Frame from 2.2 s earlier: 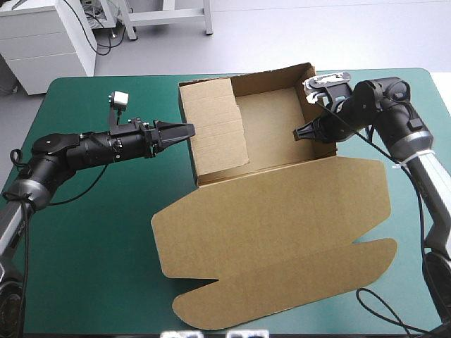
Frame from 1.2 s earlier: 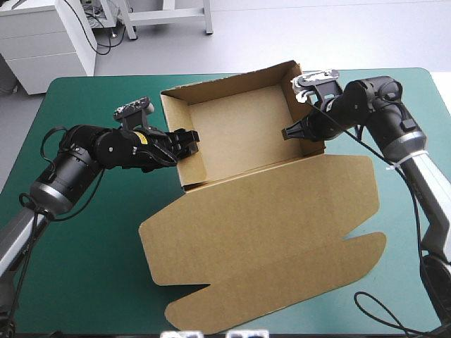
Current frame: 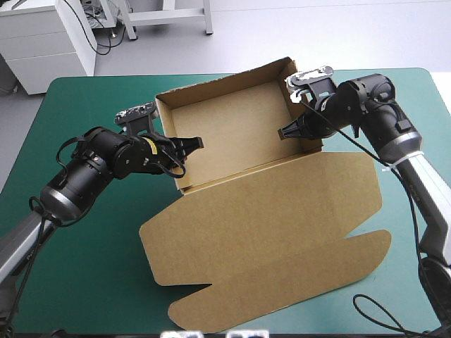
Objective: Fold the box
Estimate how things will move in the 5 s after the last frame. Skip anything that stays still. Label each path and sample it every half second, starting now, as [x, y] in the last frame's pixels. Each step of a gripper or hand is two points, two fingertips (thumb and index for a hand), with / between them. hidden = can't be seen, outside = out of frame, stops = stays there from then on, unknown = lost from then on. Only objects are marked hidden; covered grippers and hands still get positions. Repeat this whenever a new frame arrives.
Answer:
brown cardboard box with lid: [259, 200] [256, 199] [260, 218] [260, 230] [258, 234] [253, 234] stops
left gripper: [178, 153]/[183, 156] [176, 147]/[183, 150] [187, 160]/[194, 162] [190, 174]/[197, 175] [189, 179]/[197, 180] [180, 177]/[197, 179] [172, 161]/[196, 163] [166, 124]/[194, 126] [126, 110]/[159, 109] [71, 154]/[111, 154] [51, 226]/[92, 223]
right gripper: [300, 133]/[307, 132] [306, 137]/[313, 136] [308, 154]/[314, 153] [307, 171]/[313, 171] [304, 177]/[311, 176] [292, 179]/[314, 177] [285, 171]/[316, 168] [285, 146]/[317, 143] [288, 132]/[320, 128] [292, 142]/[325, 137] [292, 169]/[324, 164]

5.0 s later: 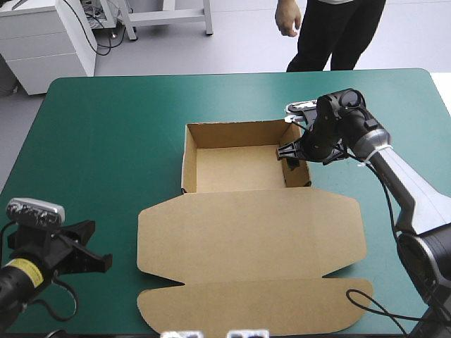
brown cardboard box with lid: [251, 234] [251, 234] [252, 223] [270, 159] [359, 139] [357, 163] stops
left gripper: [51, 225]/[93, 222] [42, 250]/[84, 247] [49, 256]/[91, 254] stops
right gripper: [292, 168]/[325, 163] [288, 177]/[316, 173] [302, 168]/[309, 166] [324, 111]/[331, 110] [427, 104]/[434, 106] [408, 135]/[415, 137] [422, 97]/[449, 102] [398, 116]/[412, 88] [360, 187]/[400, 180] [354, 233]/[394, 225] [358, 239]/[394, 232]
human hand: [297, 28]/[295, 35] [341, 17]/[347, 23] outside outside outside outside outside outside outside outside outside

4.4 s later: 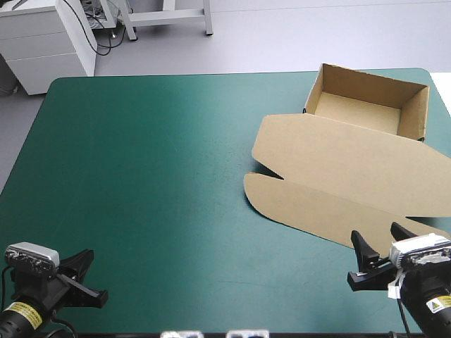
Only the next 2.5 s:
left gripper: [49, 254]/[92, 251] [51, 255]/[92, 251] [52, 256]/[93, 252] [49, 258]/[90, 253] [34, 266]/[76, 254] [18, 274]/[62, 256]
right gripper: [354, 232]/[394, 223] [357, 238]/[394, 231] [360, 244]/[394, 238] [363, 250]/[394, 244] [365, 251]/[396, 245] [366, 253]/[397, 247]

